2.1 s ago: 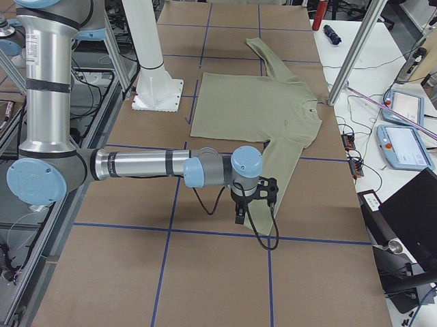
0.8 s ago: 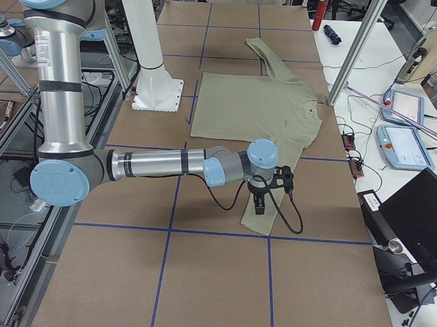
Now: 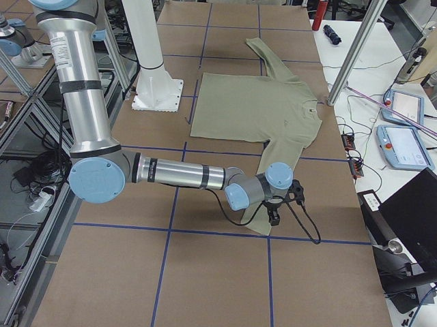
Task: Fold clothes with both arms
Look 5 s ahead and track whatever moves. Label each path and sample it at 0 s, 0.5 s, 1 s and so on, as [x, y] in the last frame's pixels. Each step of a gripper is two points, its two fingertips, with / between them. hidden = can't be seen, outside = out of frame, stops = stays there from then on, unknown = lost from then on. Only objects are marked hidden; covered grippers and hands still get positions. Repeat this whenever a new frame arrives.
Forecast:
olive green long-sleeved shirt: [260, 117] [260, 117] [260, 117] [260, 117] [260, 117] [260, 117] [260, 117] [260, 115] [258, 112] [257, 109] [256, 106]
robot's right gripper: [265, 200]/[271, 220] [262, 208]/[267, 228] [259, 214]/[264, 234] [257, 216]/[261, 236] [256, 217]/[260, 234] [257, 226]/[258, 227] [259, 224]/[259, 225] [270, 199]/[270, 199] [287, 142]/[287, 142] [284, 91]/[284, 92] [267, 76]/[267, 76]

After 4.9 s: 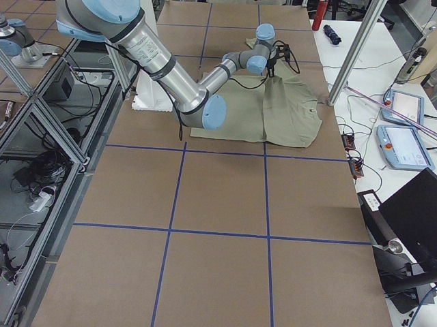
robot's left gripper: outside/[254, 1] outside/[254, 1] outside/[254, 1] outside/[255, 4] [256, 12]/[255, 17] [249, 28]/[251, 34] [248, 35]/[251, 41] [249, 36]/[251, 41] [250, 36]/[252, 42] [249, 37]/[251, 43] [249, 39]/[251, 43]
robot's right gripper: [269, 76]/[269, 76] [266, 74]/[266, 75] [264, 66]/[264, 71] [263, 66]/[263, 77] [265, 81]/[263, 92] [270, 110]/[271, 123] [269, 133]/[272, 148] [269, 135]/[273, 150] stops

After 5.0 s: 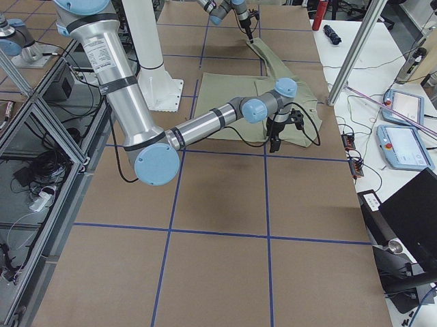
robot's left gripper: [249, 40]/[251, 43] [250, 41]/[251, 42] [253, 40]/[253, 41] [267, 44]/[267, 44] [278, 56]/[278, 57] [268, 85]/[268, 85] [258, 103]/[258, 103] [245, 118]/[246, 119] [246, 110]/[248, 114] [253, 94]/[254, 100] [249, 69]/[247, 75]
robot's right gripper: [268, 136]/[271, 152] [268, 136]/[272, 152] [267, 138]/[270, 154] [259, 149]/[261, 166] [251, 160]/[251, 178] [251, 164]/[250, 183] [251, 165]/[250, 184] [251, 168]/[250, 186] [252, 164]/[251, 183] [248, 148]/[245, 165] [227, 132]/[223, 147]

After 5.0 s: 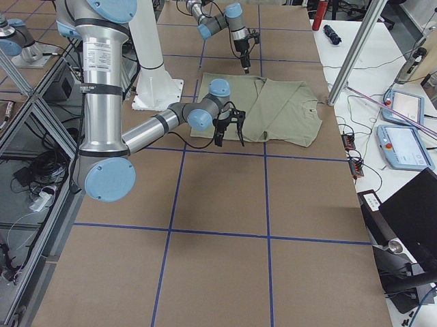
robot's left gripper: [248, 68]/[247, 75] [241, 57]/[238, 63] [239, 55]/[236, 61] [239, 55]/[236, 61] [239, 55]/[236, 61] [239, 55]/[236, 61] [239, 55]/[236, 61] [230, 61]/[228, 67] [208, 70]/[208, 77] stops
robot's right gripper: [226, 132]/[222, 147] [203, 126]/[199, 139] [195, 127]/[191, 140] [194, 130]/[190, 142] [193, 131]/[190, 141] [192, 134]/[191, 140] [192, 136]/[192, 136] [194, 128]/[194, 129] [196, 124]/[196, 125] stops

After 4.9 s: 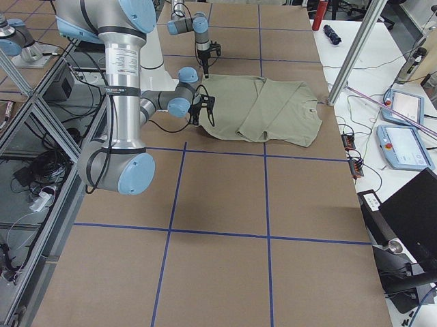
olive green long-sleeved shirt: [257, 110] [257, 110] [257, 110] [257, 109] [256, 108] [247, 105] [238, 101] [242, 101] [248, 101] [255, 101] [257, 102]
robot's left gripper: [205, 70]/[206, 78] [206, 72]/[206, 79] [206, 74]/[207, 78] [206, 75]/[206, 75] [200, 66]/[200, 66] [183, 56]/[183, 56] [184, 53]/[184, 54] [217, 50]/[217, 50] [246, 49]/[246, 49] [261, 57]/[261, 57] [269, 62]/[269, 62]
robot's right gripper: [197, 124]/[197, 125] [197, 124]/[197, 125] [197, 124]/[197, 124] [198, 124]/[198, 124] [194, 119]/[194, 119] [175, 104]/[175, 105] [179, 101]/[179, 102] [219, 101]/[218, 101] [251, 101]/[251, 102] [272, 109]/[272, 110] [278, 117]/[278, 117]

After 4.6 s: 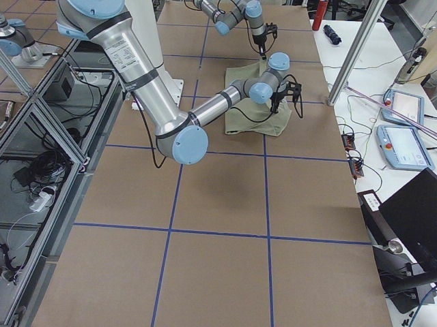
olive green long-sleeved shirt: [256, 102] [257, 102] [258, 103] [258, 103] [258, 103] [258, 103] [258, 103] [258, 103] [256, 103] [252, 104] [229, 113]
robot's left gripper: [263, 58]/[263, 59] [270, 63]/[270, 63] [272, 64]/[272, 64] [272, 65]/[272, 65] [272, 59]/[273, 67] [271, 55]/[272, 63] [269, 53]/[270, 61] [269, 53]/[269, 62] [269, 53]/[269, 61] [269, 52]/[269, 61] [266, 51]/[267, 59]
robot's right gripper: [274, 111]/[274, 112] [279, 118]/[279, 118] [280, 118]/[280, 118] [279, 118]/[279, 119] [278, 114]/[275, 124] [251, 111]/[247, 125] [236, 121]/[233, 134] [234, 126]/[231, 136] [231, 130]/[231, 130] [216, 127]/[216, 128] [177, 127]/[177, 127]

